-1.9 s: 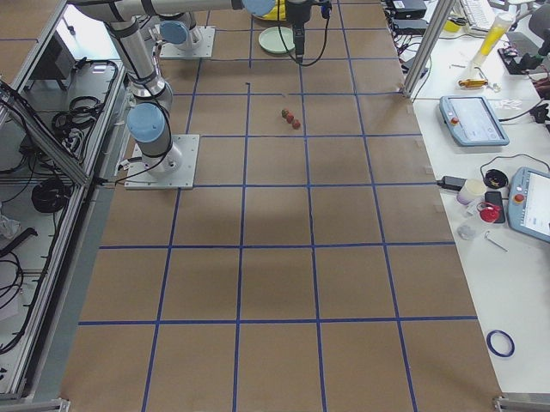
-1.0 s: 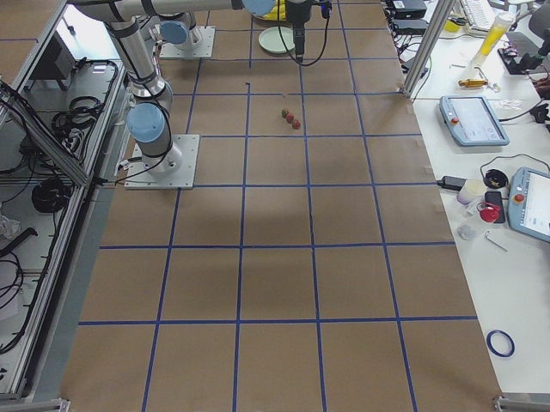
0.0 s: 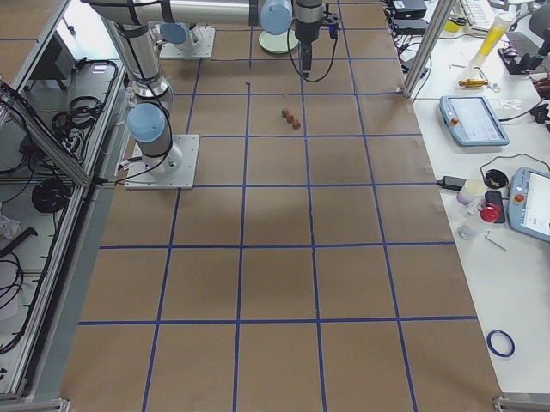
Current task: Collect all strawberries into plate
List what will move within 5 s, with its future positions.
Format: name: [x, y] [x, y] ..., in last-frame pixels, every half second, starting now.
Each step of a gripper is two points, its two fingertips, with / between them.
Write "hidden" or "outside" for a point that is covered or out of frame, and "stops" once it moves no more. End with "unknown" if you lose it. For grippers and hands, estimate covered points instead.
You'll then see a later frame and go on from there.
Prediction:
red strawberry: [296, 124] [296, 124] [296, 124] [296, 122] [300, 111] [303, 100] [293, 86] [275, 77] [273, 81] [273, 81] hidden
robot's right gripper: [304, 62]/[305, 78] [305, 97]/[301, 113] [304, 114]/[291, 126] [303, 117]/[290, 129] [300, 121]/[289, 130] [308, 113]/[304, 118] [295, 76]/[292, 81] [274, 76]/[272, 81] [277, 71]/[273, 81] [292, 93]/[285, 106] [294, 110]/[279, 120]

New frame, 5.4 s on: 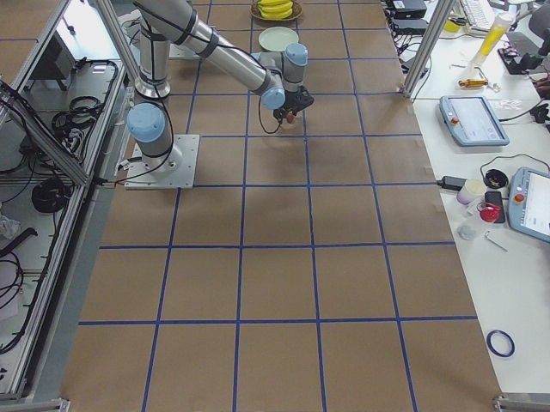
red strawberry: [290, 118] [298, 106] [301, 96] [292, 91] [285, 88] hidden hidden hidden hidden [285, 88] [285, 88]
dark red-green strawberry: hidden hidden [284, 112] [284, 112] [284, 112] [284, 112] [284, 112] [285, 111] [288, 96] [289, 78] [286, 75]
robot's right gripper: [294, 115]/[279, 123] [297, 114]/[291, 118] [299, 85]/[295, 89] [287, 86]/[284, 90] [290, 79]/[282, 90] [292, 94]/[282, 105] [287, 109]/[276, 120] [286, 112]/[280, 118] [296, 96]/[291, 102] [290, 70]/[287, 76] [287, 68]/[283, 74]

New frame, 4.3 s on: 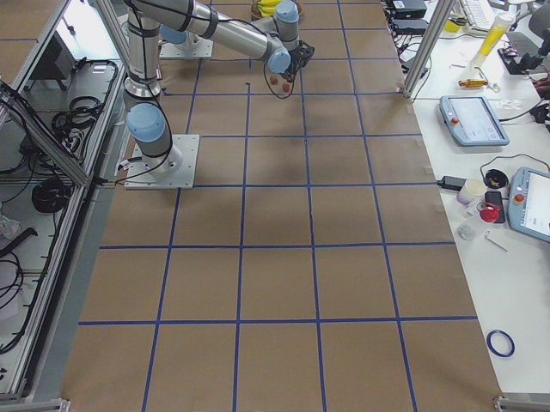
dark red-green strawberry: [290, 80] [287, 76] [285, 74] [285, 74] [285, 74] [285, 74] [285, 74] [285, 74] [286, 73] [287, 71] [288, 68]
robot's left gripper: outside/[287, 0] outside outside outside outside outside/[287, 2] [286, 12]/[286, 23] [285, 34]/[285, 46] [288, 57]/[289, 67] [286, 68]/[287, 77] [287, 68]/[287, 73]
robot's right gripper: [293, 77]/[289, 82] [288, 67]/[285, 73] [287, 65]/[282, 75] [291, 63]/[287, 78] [292, 59]/[290, 75] [288, 54]/[285, 69] stops

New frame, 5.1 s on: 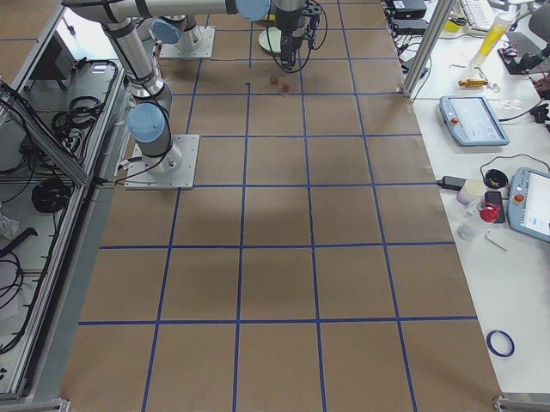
red strawberry: [273, 81] [273, 81] [273, 81] [273, 81] [273, 81] [274, 78] [276, 67] [273, 43] stops
dark red-green strawberry: [289, 68] [284, 58] [278, 49] hidden hidden hidden hidden [276, 45] stops
robot's left gripper: [288, 65]/[288, 70] [282, 43]/[282, 48] [272, 37]/[272, 43] [276, 45]/[277, 56] [274, 67]/[277, 78] [273, 77]/[275, 84] [280, 67]/[281, 71] [279, 39]/[280, 43] [274, 37]/[274, 46] [285, 51]/[291, 61] [284, 76]/[291, 85]

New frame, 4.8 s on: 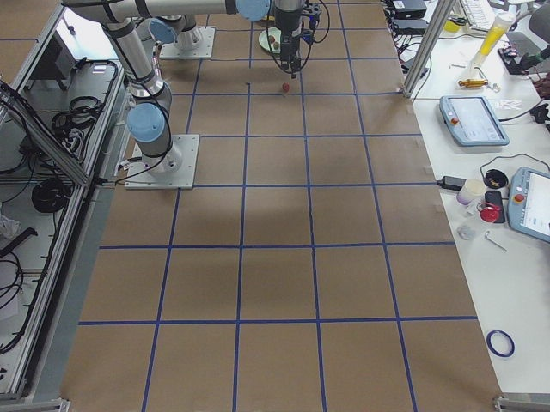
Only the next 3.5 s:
red strawberry: [285, 88] [287, 83] [289, 78] hidden hidden hidden hidden [280, 40]
robot's left gripper: [286, 70]/[293, 78] [282, 83]/[289, 91] [285, 85]/[288, 89] [290, 59]/[292, 64] [282, 34]/[283, 39] [279, 26]/[281, 35] [285, 6]/[285, 17] outside

